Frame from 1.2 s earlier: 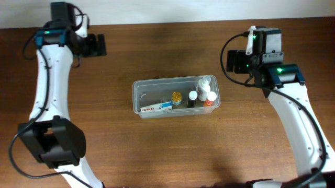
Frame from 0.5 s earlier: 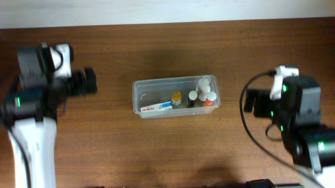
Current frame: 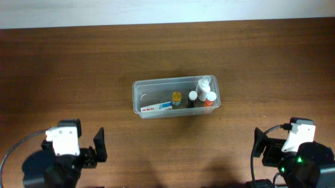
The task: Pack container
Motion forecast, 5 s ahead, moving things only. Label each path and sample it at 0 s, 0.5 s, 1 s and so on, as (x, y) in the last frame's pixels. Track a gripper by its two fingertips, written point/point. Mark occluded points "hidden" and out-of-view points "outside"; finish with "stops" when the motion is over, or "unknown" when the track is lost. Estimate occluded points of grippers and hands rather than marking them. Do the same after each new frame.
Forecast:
robot's left gripper: (69, 130)/(102, 129) (68, 134)/(102, 133) (68, 134)/(102, 133) (68, 134)/(102, 133) (68, 134)/(102, 133) (68, 134)/(102, 133) (68, 134)/(102, 133) (68, 134)/(102, 133) (83, 136)/(113, 138) (88, 120)/(116, 121) (88, 120)/(116, 121)
robot's right gripper: (256, 129)/(288, 132) (256, 131)/(289, 135) (258, 134)/(290, 138) (247, 127)/(277, 129) (235, 114)/(263, 112) (233, 115)/(261, 112) stops

